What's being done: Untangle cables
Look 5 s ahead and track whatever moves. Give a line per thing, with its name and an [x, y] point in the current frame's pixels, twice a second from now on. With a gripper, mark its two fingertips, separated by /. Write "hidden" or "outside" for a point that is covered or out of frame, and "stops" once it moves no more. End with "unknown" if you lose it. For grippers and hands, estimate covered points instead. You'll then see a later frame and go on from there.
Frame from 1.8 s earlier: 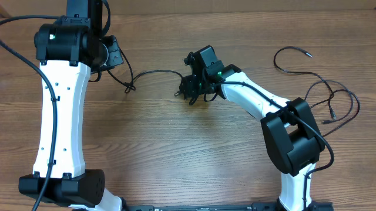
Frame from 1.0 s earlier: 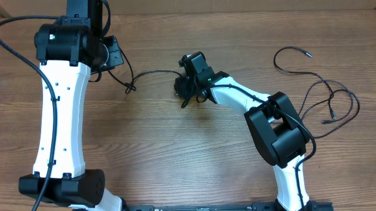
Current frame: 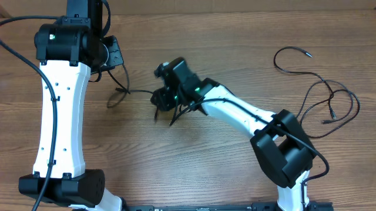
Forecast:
robot's right gripper: [154, 100]/[165, 95] [174, 82]/[188, 83] [162, 88]/[187, 90] [175, 70]/[201, 77] [177, 78]/[201, 88] [175, 83]/[196, 96] [183, 92]/[195, 100] [177, 90]/[189, 98] [180, 94]/[183, 96] [183, 96]/[185, 97] [191, 94]/[196, 97]

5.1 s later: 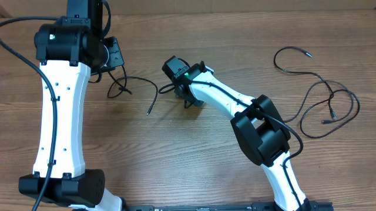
short black cable: [130, 86] [130, 86] [130, 86] [130, 86] [130, 86] [130, 86] [130, 86] [132, 83] [155, 87] [184, 93] [192, 95]
long black cable: [280, 102] [280, 102] [280, 102] [279, 101] [279, 100] [279, 99] [301, 100] [322, 103] [327, 104] stops
robot's left gripper: [108, 63]/[109, 63] [108, 63]/[109, 63] [108, 63]/[109, 63] [108, 64]/[109, 64] [108, 64]/[109, 64] [108, 64]/[109, 64] [108, 63]/[109, 63] [116, 56]/[116, 56] [170, 50]/[174, 52] [150, 54]/[170, 59] [102, 66]/[130, 58]
robot's right gripper: [190, 93]/[198, 98] [173, 83]/[188, 91] [172, 83]/[186, 93] [173, 84]/[179, 90] [174, 87]/[177, 90] [182, 92]/[182, 92] [242, 75]/[242, 75] [343, 91]/[344, 91] [316, 79]/[336, 94] [278, 74]/[302, 83] [214, 82]/[238, 80]

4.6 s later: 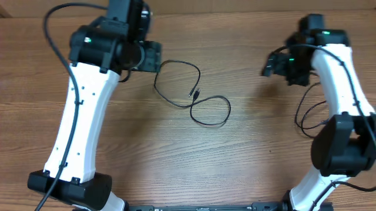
short black cable: [192, 95] [192, 95] [192, 95] [192, 95] [192, 95] [195, 92] [219, 77] [242, 63] [332, 62] [323, 87] [323, 86]
robot's left gripper: [131, 59]/[155, 60] [100, 67]/[129, 57] [100, 67]/[129, 57] [102, 67]/[130, 58] [102, 67]/[130, 58] [102, 67]/[130, 58] [102, 67]/[130, 58] [102, 67]/[130, 58] [102, 67]/[130, 58] [102, 67]/[131, 57] [112, 65]/[146, 65]
robot's right gripper: [261, 74]/[285, 80] [197, 86]/[221, 81] [183, 86]/[206, 89] [185, 86]/[203, 92] [190, 90]/[204, 96] [193, 95]/[196, 96] [194, 96]/[196, 96] [235, 73]/[236, 73] [330, 67]/[331, 68] [334, 66]/[355, 83] [261, 62]/[288, 66]

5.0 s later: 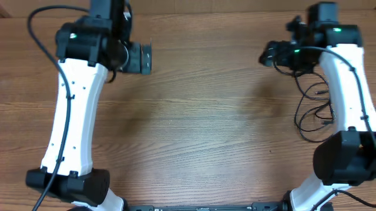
robot's left gripper: [112, 65]/[146, 65] [110, 108]/[144, 106] [90, 111]/[128, 107] [86, 131]/[124, 129] [87, 139]/[124, 137] stops
robot's right gripper: [261, 62]/[288, 66] [258, 73]/[287, 78] [268, 70]/[299, 72] [273, 101]/[305, 101] [270, 102]/[302, 103] [265, 106]/[295, 108] [277, 86]/[311, 85] [283, 98]/[320, 92] [278, 114]/[313, 108] [267, 119]/[298, 115] [266, 120]/[297, 117]

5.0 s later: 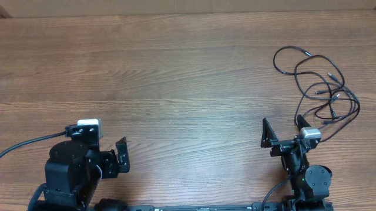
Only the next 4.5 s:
robot's left gripper: [87, 141]/[125, 139] [87, 141]/[125, 139] [86, 141]/[124, 139] [92, 131]/[127, 128] [99, 119]/[132, 119] [107, 122]/[138, 125] stops

